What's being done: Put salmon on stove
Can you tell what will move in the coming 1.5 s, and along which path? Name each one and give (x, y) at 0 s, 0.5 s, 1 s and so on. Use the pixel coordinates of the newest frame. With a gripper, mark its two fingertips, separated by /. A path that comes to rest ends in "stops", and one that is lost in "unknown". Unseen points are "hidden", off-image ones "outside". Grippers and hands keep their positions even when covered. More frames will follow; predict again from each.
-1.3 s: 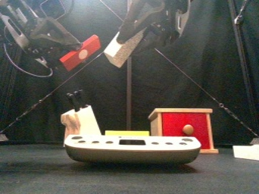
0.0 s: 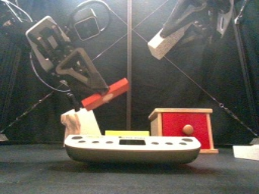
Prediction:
red toy salmon slice: (105, 94) (119, 118) (128, 128) (127, 132)
white toy rice block: (169, 39) (174, 40) (178, 44) (178, 44)
left gripper: (107, 91)/(106, 101) (120, 117)/(116, 123) (128, 129)/(124, 131) (127, 133)/(123, 134)
right gripper: (163, 35)/(175, 46) (169, 36)/(180, 47) (172, 40)/(184, 51) (172, 40)/(184, 51)

